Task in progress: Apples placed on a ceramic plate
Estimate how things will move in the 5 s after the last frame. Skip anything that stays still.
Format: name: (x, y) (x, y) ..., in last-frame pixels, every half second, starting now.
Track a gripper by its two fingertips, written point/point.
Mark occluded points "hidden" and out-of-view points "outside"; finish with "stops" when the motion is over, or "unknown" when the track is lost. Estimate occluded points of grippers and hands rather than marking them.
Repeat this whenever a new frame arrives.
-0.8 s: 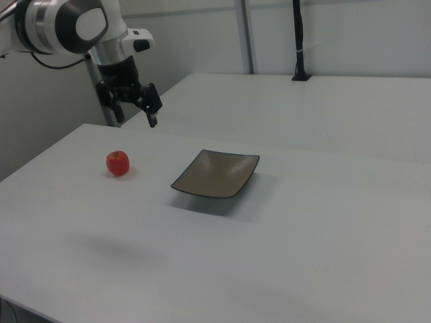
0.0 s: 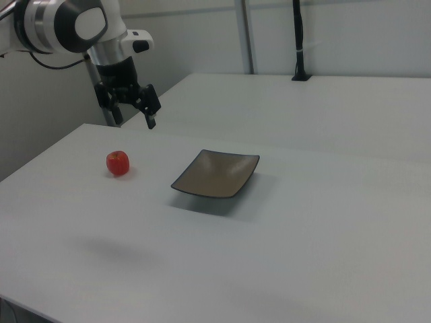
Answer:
gripper: (152, 127)/(123, 123) (126, 123)/(95, 120) (116, 111)/(86, 110) (128, 114)/(101, 114) (125, 127)/(99, 127) (126, 143)/(102, 145) (127, 151)/(103, 154) (129, 155)/(106, 159) (130, 158)/(107, 162) (131, 161)/(110, 166) (130, 162)/(112, 166)

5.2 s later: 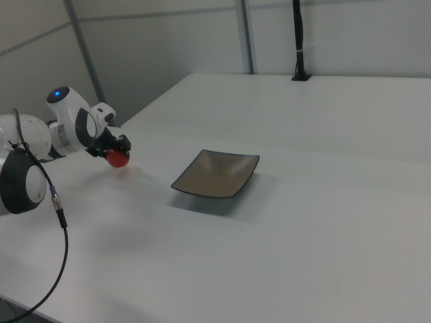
red apple: (118, 155) (124, 139) (130, 123) (153, 115) (189, 131) (208, 154) (210, 162) (212, 170) stops
gripper: (128, 157)/(111, 160) (125, 119)/(107, 120) (129, 111)/(109, 111) (164, 119)/(144, 118) (206, 133)/(186, 133) (220, 160)/(200, 160) (223, 172)/(204, 171) (224, 172)/(203, 172) (226, 172)/(201, 172) (220, 156)/(194, 155) (177, 125)/(150, 121)

